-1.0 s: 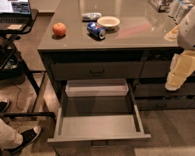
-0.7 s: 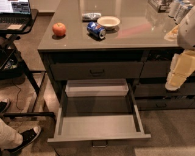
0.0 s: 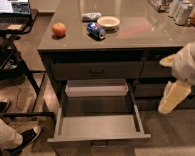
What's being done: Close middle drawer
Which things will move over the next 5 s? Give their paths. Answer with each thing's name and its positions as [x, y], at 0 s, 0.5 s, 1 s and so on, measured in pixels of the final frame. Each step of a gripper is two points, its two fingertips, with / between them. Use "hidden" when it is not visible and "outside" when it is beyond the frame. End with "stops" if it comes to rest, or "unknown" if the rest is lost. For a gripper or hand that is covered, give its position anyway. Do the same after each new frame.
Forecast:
gray drawer with metal handle: [98, 113] [98, 113] [98, 113] [98, 113] [98, 113] [98, 113] [98, 113] [98, 113] [98, 111] [98, 108] [97, 101]
translucent plastic bin: [97, 88] [97, 88] [97, 88] [97, 88] [97, 88] [97, 88] [97, 88] [97, 87] [97, 86] [97, 83] hidden
robot gripper: [160, 62]/[163, 111] [157, 80]/[158, 126] [154, 97]/[152, 141] [145, 117]/[144, 147] [137, 138]/[136, 152] [129, 151]/[128, 155] [122, 150]/[122, 153] [117, 148]/[118, 150] [116, 143]/[116, 146] [116, 135]/[113, 152] [116, 125]/[111, 152]

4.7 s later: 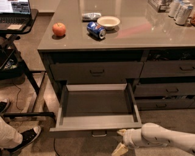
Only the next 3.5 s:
gray drawer with metal handle: [98, 107] [97, 98] [97, 95] [97, 95] [97, 94] [97, 92] [97, 86] [96, 81]
robot gripper: [118, 132]/[113, 155] [116, 122]/[110, 150] [115, 118]/[109, 148] [115, 113]/[110, 136] [115, 109]/[112, 122] [115, 106]/[114, 109] [115, 97]/[113, 106] [116, 89]/[111, 107]

